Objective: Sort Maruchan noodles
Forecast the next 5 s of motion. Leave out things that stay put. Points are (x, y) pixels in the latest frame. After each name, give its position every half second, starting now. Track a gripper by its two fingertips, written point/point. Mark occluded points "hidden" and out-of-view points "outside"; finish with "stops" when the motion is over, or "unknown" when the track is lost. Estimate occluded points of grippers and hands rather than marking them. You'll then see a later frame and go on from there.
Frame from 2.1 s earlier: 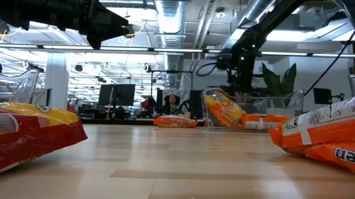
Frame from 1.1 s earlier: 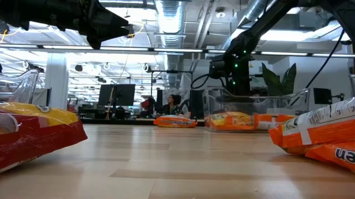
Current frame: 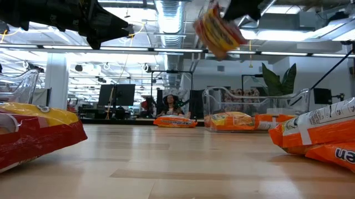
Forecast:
red ramen packet: (220, 32) (138, 25) (57, 18) (10, 28) (15, 63) (19, 98) (19, 98) (19, 98) (19, 98) (25, 102) (31, 106)
robot's left gripper: (129, 33)/(128, 26) (121, 12)/(119, 3) (114, 7)/outside (114, 8)/outside (114, 10)/(110, 0) (113, 15)/(110, 5) (114, 17)/(110, 8) (134, 27)/(126, 15) (63, 27)/(30, 16) outside outside
robot's right gripper: (219, 23)/(219, 23) (160, 26)/(160, 26) outside outside outside (111, 58)/(112, 68) (187, 68)/(186, 72) (209, 24)/(209, 34) (205, 51)/(206, 56) stops

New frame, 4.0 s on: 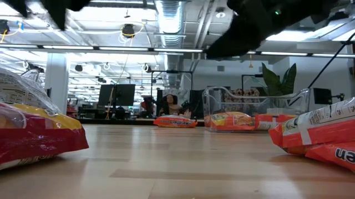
red ramen packet: (19, 98) (25, 102) (31, 106) (42, 111) (62, 119) (62, 119) (63, 121) (77, 119) (97, 120) (108, 124) (107, 124)
clear plastic bin: (12, 99) (15, 100) (18, 101) (23, 103) (31, 105) stops
robot's left gripper: (63, 27)/(30, 16) outside outside (7, 79)/outside (33, 94)/(14, 97) (52, 97)/(21, 102) (73, 114)/(32, 118) (82, 119)/(80, 119) (110, 57)/(110, 57) (102, 45)/(98, 43) (107, 97)/(83, 91)

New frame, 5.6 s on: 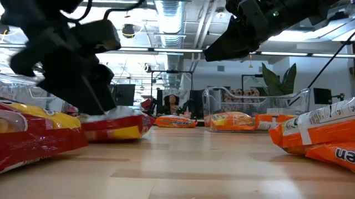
red ramen packet: (112, 124) (111, 122) (115, 93) (109, 103) (103, 114) (99, 120) (97, 122) (98, 122) (59, 65) (41, 62) (32, 75)
robot's left gripper: (106, 123)/(89, 129) (106, 124)/(106, 124) (122, 77)/(122, 77) (104, 28)/(104, 28) (102, 3)/(102, 3) outside outside outside outside outside outside
robot's right gripper: (204, 54)/(205, 59) (204, 53)/(205, 59) (204, 54)/(205, 59) (204, 53)/(205, 59) (166, 61)/(170, 71) (102, 87)/(111, 90) (92, 113)/(102, 112) (112, 129)/(112, 129) (77, 57)/(77, 57) outside (22, 7)/(22, 7)

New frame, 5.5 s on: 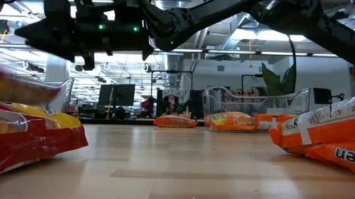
red ramen packet: (22, 88) (27, 96) stops
red ramen packet: (34, 135) (34, 135) (34, 135) (34, 135) (34, 135) (40, 130) (91, 125) (133, 121) (138, 125) stops
robot's right gripper: (17, 26)/(28, 38) (110, 68)/(113, 78) (139, 71)/(133, 86) outside outside (69, 133)/(69, 133) (139, 144)/(139, 144) (167, 114)/(166, 114) (149, 83)/(150, 84) (142, 99)/(153, 105) (141, 105)/(155, 111)

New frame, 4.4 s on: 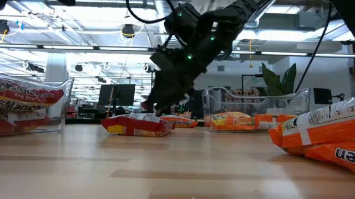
red ramen packet: (138, 125) (137, 125) (139, 122) (140, 108) (109, 56) (42, 32) (9, 27) (7, 54) (11, 87) stops
robot's right gripper: (145, 103)/(154, 108) (144, 105)/(158, 110) (137, 123)/(153, 127) (152, 123)/(153, 123) (105, 33)/(105, 33) outside outside outside (84, 69)/(92, 78) (159, 67)/(165, 67) (159, 86)/(170, 89)

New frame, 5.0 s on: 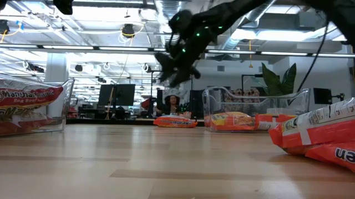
orange ramen packet: (175, 122) (175, 122) (176, 122) (179, 122) (181, 123) (185, 122) stops
robot's right gripper: (159, 86)/(170, 89) (168, 117)/(178, 114) (174, 125)/(184, 122) (181, 124)/(185, 122) (191, 124)/(190, 123) (201, 112)/(201, 112) (176, 78)/(176, 79) (179, 113)/(180, 112) (182, 115)/(182, 115) (177, 116)/(178, 116) (189, 97)/(189, 97)

